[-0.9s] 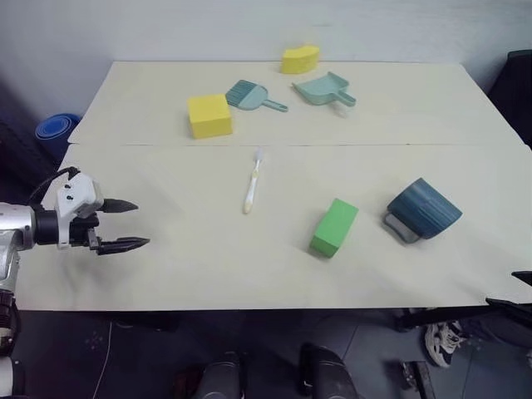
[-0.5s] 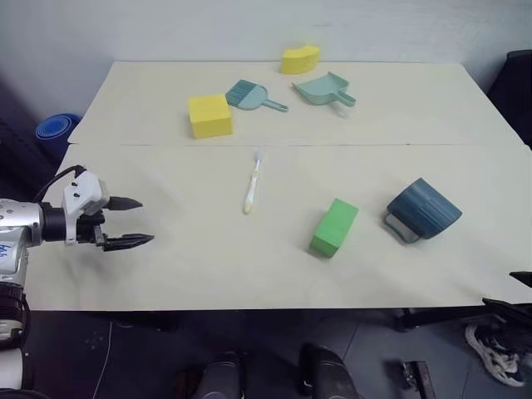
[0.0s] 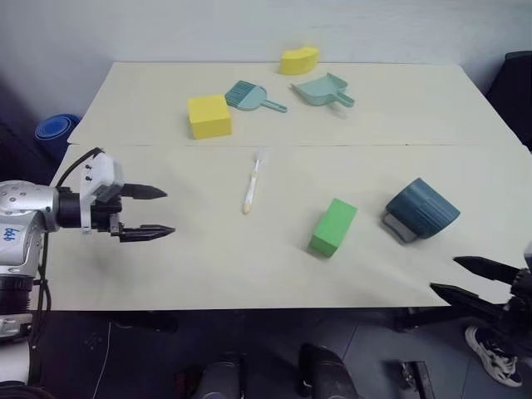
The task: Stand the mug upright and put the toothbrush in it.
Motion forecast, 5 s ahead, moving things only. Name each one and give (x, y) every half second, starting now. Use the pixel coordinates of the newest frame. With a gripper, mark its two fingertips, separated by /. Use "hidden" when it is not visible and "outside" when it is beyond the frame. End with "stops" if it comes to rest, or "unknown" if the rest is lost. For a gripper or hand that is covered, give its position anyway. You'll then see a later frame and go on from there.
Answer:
green block: (334, 228) (334, 228) (335, 227) (336, 224) (338, 221) (414, 226) (490, 231) (520, 236) stops
left gripper: (168, 195)/(175, 229) (222, 195)/(216, 242) (246, 191)/(236, 243) (249, 185)/(239, 238) (253, 180)/(243, 234) (272, 177)/(261, 231) (291, 175)/(279, 229) (290, 177)/(279, 230) (275, 179)/(267, 230) (270, 175)/(263, 227) (271, 176)/(265, 229)
right gripper: (453, 259)/(430, 285) (359, 215)/(361, 238) (322, 199)/(334, 220) (324, 204)/(334, 226) (327, 209)/(336, 229) (405, 216)/(413, 236) (482, 223)/(491, 243) (520, 203)/(527, 235) (499, 189)/(461, 204) (400, 224)/(387, 245) (394, 213)/(386, 230)

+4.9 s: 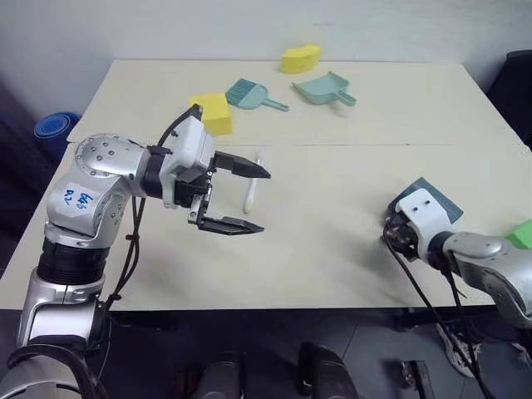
blue mug: (423, 210) (427, 209) (342, 188) (305, 179) (313, 182) (322, 186) (328, 186) stops
white and yellow toothbrush: (253, 182) (253, 182) (246, 183) (243, 183) (246, 183) (248, 183) (254, 182) (253, 182) (250, 180) (243, 147) (267, 117)
left gripper: (271, 176)/(265, 229) (270, 175)/(264, 227) (232, 152)/(241, 199) (181, 150)/(198, 190) (127, 164)/(146, 200) (73, 178)/(94, 209) (147, 171)/(160, 191) (269, 181)/(266, 186) (259, 175)/(257, 183) (248, 146)/(247, 159) (267, 106)/(269, 125)
right gripper: (394, 214)/(385, 232) (396, 211)/(388, 224) (318, 183)/(311, 189) (309, 177)/(301, 187) (361, 192)/(349, 212) (413, 206)/(397, 237) (414, 211)/(393, 245) (398, 220)/(370, 256) (398, 218)/(370, 259) (398, 218)/(371, 259) (408, 209)/(379, 247)

